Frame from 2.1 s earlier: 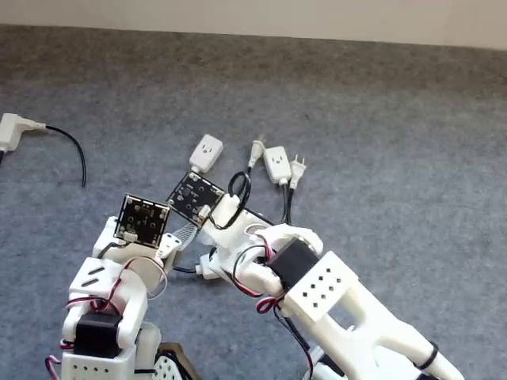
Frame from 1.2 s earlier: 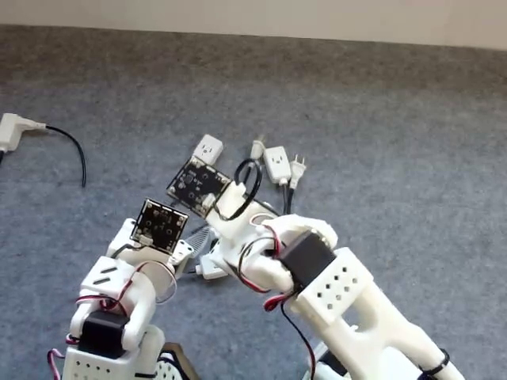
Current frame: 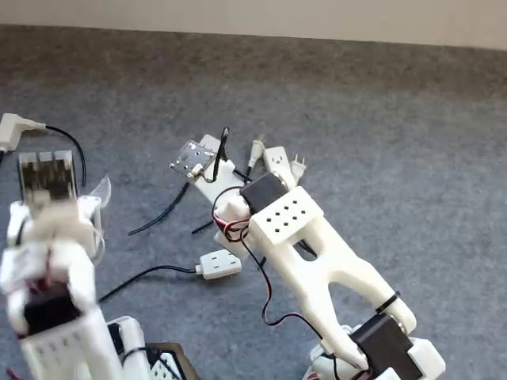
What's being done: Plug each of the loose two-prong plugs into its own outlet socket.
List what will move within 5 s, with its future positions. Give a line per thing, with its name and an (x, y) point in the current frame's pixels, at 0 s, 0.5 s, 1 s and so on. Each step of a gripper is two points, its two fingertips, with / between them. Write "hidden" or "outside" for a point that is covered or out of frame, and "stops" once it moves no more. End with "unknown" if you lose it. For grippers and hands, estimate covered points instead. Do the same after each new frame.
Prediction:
left gripper: (32, 202)/(107, 176) (20, 204)/(91, 202) (6, 234)/(43, 222) (0, 245)/(24, 230) stops
right gripper: (223, 245)/(233, 236) (223, 249)/(233, 239) (224, 253)/(233, 244) (225, 256)/(235, 247) (227, 258)/(237, 249) (227, 259)/(238, 250) (226, 253)/(237, 245) (227, 254)/(238, 246) (228, 255)/(239, 246) (230, 256)/(241, 247) (231, 262)/(242, 253)

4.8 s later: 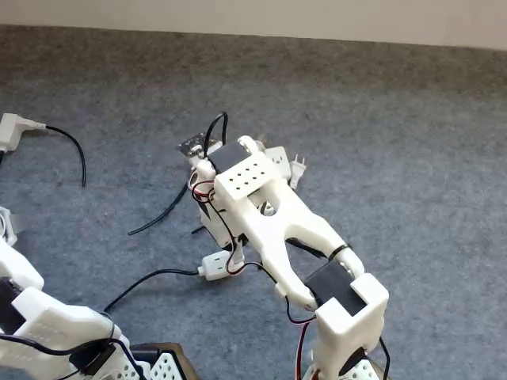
white outlet socket with black cord: (222, 264) (223, 268) (226, 259) (228, 252) (228, 251) (228, 251) (228, 251) hidden hidden hidden hidden
white two-prong plug with black cord: (235, 253) (236, 259) (237, 249) (237, 241) (237, 240) hidden hidden hidden hidden hidden hidden
left gripper: (0, 245)/(24, 230) (0, 241)/(30, 227) (13, 219)/(67, 218) (73, 206)/(129, 220) (157, 207)/(197, 234) (203, 231)/(231, 264) (214, 249)/(235, 281) (206, 234)/(221, 259) (190, 207)/(200, 222) (11, 166)/(32, 170) (4, 165)/(30, 169)
right gripper: (231, 256)/(242, 248) (231, 263)/(242, 254) (229, 252)/(243, 242) (264, 249)/(280, 240) (324, 255)/(340, 251) (349, 259)/(363, 257) (348, 260)/(362, 258) stops

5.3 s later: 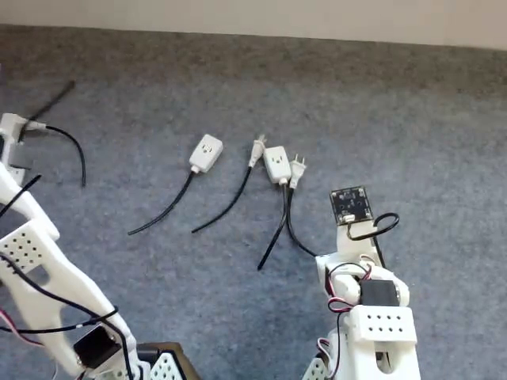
white outlet socket with black cord: (9, 162) hidden (21, 172) stops
white two-prong plug with black cord: (14, 141) hidden (39, 160) stops
white outlet socket with black cord: (206, 154) (206, 154) (206, 154) (197, 157) (195, 172) (200, 194) (204, 223) (200, 278) (198, 280) (199, 280) (202, 268)
left gripper: (0, 165)/(29, 169) (26, 143)/(67, 146) (165, 142)/(203, 157) (186, 150)/(217, 172) (184, 167)/(206, 188) (191, 189)/(202, 208) (195, 217)/(198, 236) (192, 271)/(191, 293) (193, 261)/(193, 279) (192, 267)/(192, 290) (189, 258)/(192, 279)

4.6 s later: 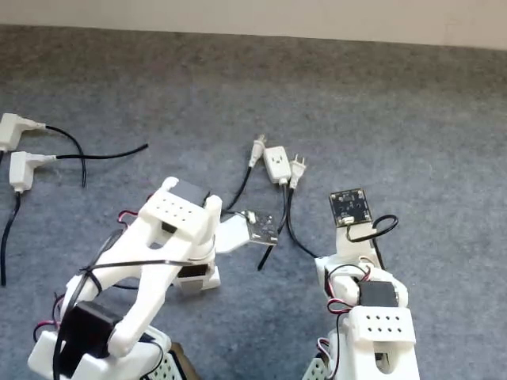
white outlet socket with black cord: (199, 279) (203, 265) stops
white outlet socket with black cord: (277, 165) (277, 165) (277, 165) (277, 165) (277, 165) (277, 165) (282, 161) (290, 155) stops
left gripper: (191, 271)/(192, 295) (189, 255)/(193, 275) (168, 202)/(176, 215) (144, 199)/(156, 206) (120, 197)/(137, 198) (126, 198)/(143, 199) (131, 198)/(148, 199) (133, 198)/(150, 200) (137, 199)/(154, 201) stops
right gripper: (346, 264)/(360, 262) (346, 264)/(360, 262) (346, 264)/(360, 262) (327, 228)/(344, 228) (309, 192)/(327, 194) (299, 176)/(322, 180) (290, 177)/(312, 180) (299, 174)/(319, 176) (300, 174)/(321, 176) (302, 172)/(322, 174) (308, 169)/(325, 172)

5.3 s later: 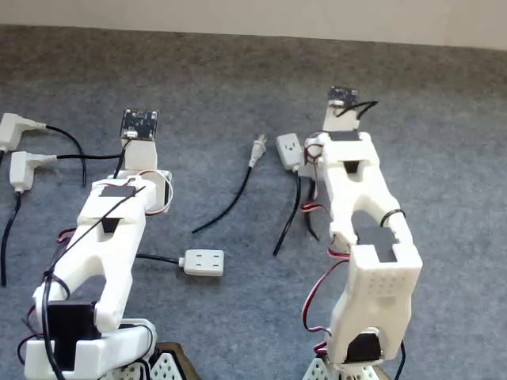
white two-prong plug with black cord: hidden hidden hidden hidden (269, 286) (268, 272) (268, 258) (238, 230) (229, 227) hidden hidden
white outlet socket with black cord: (290, 152) (275, 156) stops
left gripper: (139, 201)/(156, 203) (139, 201)/(157, 203) (139, 201)/(157, 203) (139, 201)/(157, 203) (142, 200)/(159, 203) (148, 199)/(165, 202) (154, 197)/(171, 202) (139, 169)/(175, 173) (163, 200)/(217, 209) (168, 211)/(224, 220) (165, 213)/(220, 220)
right gripper: (312, 169)/(326, 170) (291, 188)/(305, 184) (287, 258)/(298, 249) (277, 283)/(286, 272) (270, 293)/(279, 281) (269, 279)/(278, 267) (267, 265)/(277, 254) (239, 240)/(249, 229) (229, 238)/(238, 226) (227, 234)/(237, 223) (226, 229)/(236, 219)

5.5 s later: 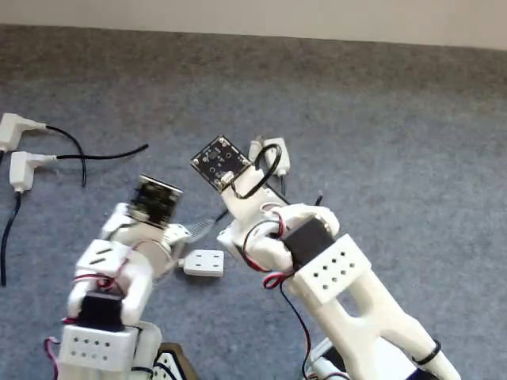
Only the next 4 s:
left gripper: (162, 215)/(215, 221) (91, 174)/(158, 168) (46, 180)/(116, 180) (25, 194)/(92, 195) (22, 194)/(86, 195) (22, 194)/(86, 195) (22, 194)/(86, 195) (22, 194)/(86, 195) (23, 190)/(87, 191)
right gripper: (224, 224)/(234, 214) (223, 242)/(232, 231) (214, 257)/(219, 244) (206, 253)/(209, 239) (207, 257)/(210, 244) (203, 262)/(205, 248) (202, 266)/(204, 253) (205, 268)/(207, 254) (216, 278)/(218, 261)

